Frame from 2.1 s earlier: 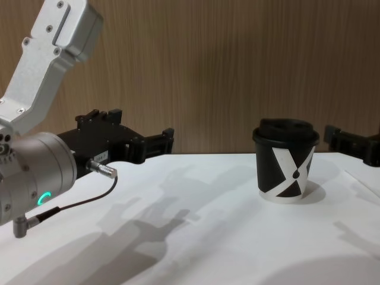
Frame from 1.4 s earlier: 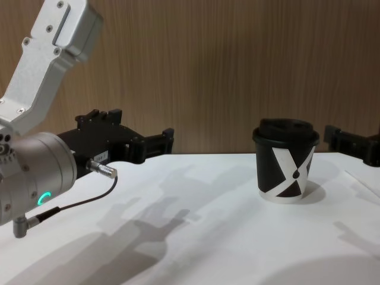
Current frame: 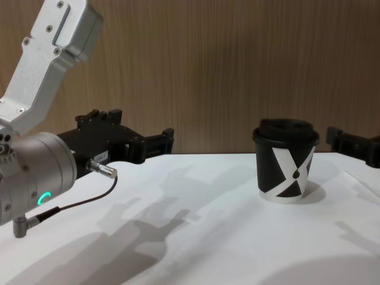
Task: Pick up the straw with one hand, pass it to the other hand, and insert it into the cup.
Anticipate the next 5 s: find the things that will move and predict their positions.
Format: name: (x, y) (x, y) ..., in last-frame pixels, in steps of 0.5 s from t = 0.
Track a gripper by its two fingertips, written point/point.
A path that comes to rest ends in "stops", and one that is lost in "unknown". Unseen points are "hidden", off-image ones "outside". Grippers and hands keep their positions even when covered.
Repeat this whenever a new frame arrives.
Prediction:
right gripper: (332, 137)/(379, 128) (351, 154)/(379, 143) (363, 167)/(379, 155) (368, 177)/(379, 164) (371, 186)/(379, 173) (375, 196)/(379, 182) (378, 203)/(379, 188) (379, 206)/(379, 191) (379, 210)/(379, 195) (379, 213)/(379, 198) (379, 214)/(379, 200)

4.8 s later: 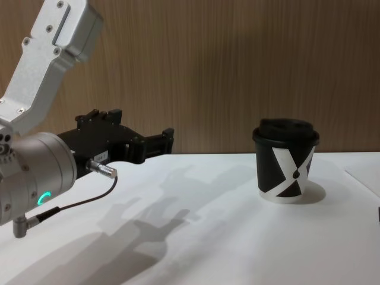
white straw: (372, 191) (372, 191) (372, 190) (369, 188) (369, 178) (369, 142) (360, 100) (332, 65) (298, 53) (279, 49) (272, 48)
left gripper: (169, 140)/(116, 118) (169, 140)/(116, 118) (169, 140)/(116, 118) (169, 140)/(116, 118) (169, 140)/(116, 118) (169, 140)/(116, 118) (169, 140)/(116, 118) (169, 140)/(116, 118) (169, 140)/(116, 118) (169, 140)/(116, 118) (171, 126)/(118, 108)
right gripper: (379, 214)/(379, 200) outside outside outside outside outside outside outside (348, 83)/(354, 77) (335, 81)/(341, 75) (328, 79)/(333, 73)

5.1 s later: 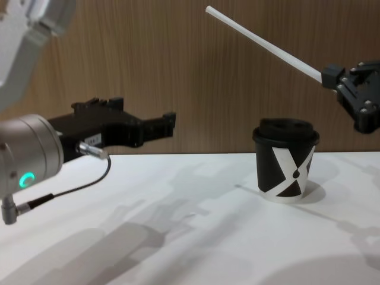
white straw: (271, 48) (270, 48) (269, 48) (269, 48) (269, 48) (269, 48) (269, 48) (269, 48) (271, 48) (279, 46) (280, 46)
left gripper: (171, 123)/(118, 106) (175, 83)/(123, 81) (196, 33)/(147, 44) (232, 0)/(194, 32) (247, 0)/(218, 34) (259, 0)/(232, 37) (266, 0)/(240, 39) (273, 0)/(246, 44) (271, 4)/(252, 38) (263, 18)/(256, 29) (261, 21)/(256, 28)

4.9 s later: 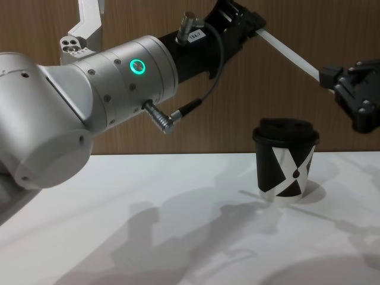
white straw: (280, 46) (280, 47) (272, 49) (269, 46) (275, 42) (279, 45) (282, 50) (284, 54) (286, 57) (288, 60) (290, 65)
left gripper: (261, 21)/(256, 28) (261, 21)/(256, 28) (253, 15)/(248, 22) (251, 4)/(247, 9) (260, 1)/(255, 4) (270, 1)/(265, 5) (276, 6)/(271, 11) (280, 10)/(275, 16) (283, 14)/(278, 20) (287, 18)/(282, 24) (291, 24)/(285, 29)
right gripper: (324, 80)/(331, 72) (312, 85)/(333, 64) (304, 95)/(342, 56) (300, 99)/(345, 53) stops

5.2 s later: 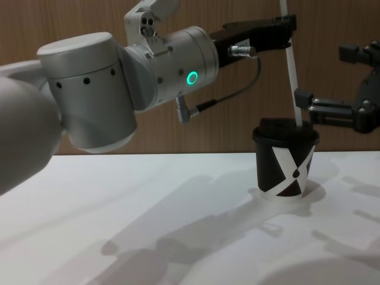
white straw: (292, 67) (297, 91) (315, 102) (315, 104) stops
left gripper: (292, 26)/(286, 31) (306, 26)/(281, 28) (318, 27)/(271, 27) (321, 28)/(267, 28) (309, 31)/(257, 32) (298, 33)/(247, 36) (296, 31)/(245, 35) (302, 21)/(252, 29) (302, 17)/(251, 27) stops
right gripper: (300, 99)/(345, 53) (300, 99)/(345, 53) (300, 99)/(345, 53) (300, 99)/(345, 53) (312, 64)/(356, 33) (323, 29)/(367, 12) (329, 5)/(373, 0) (327, 0)/(371, 0) outside outside outside

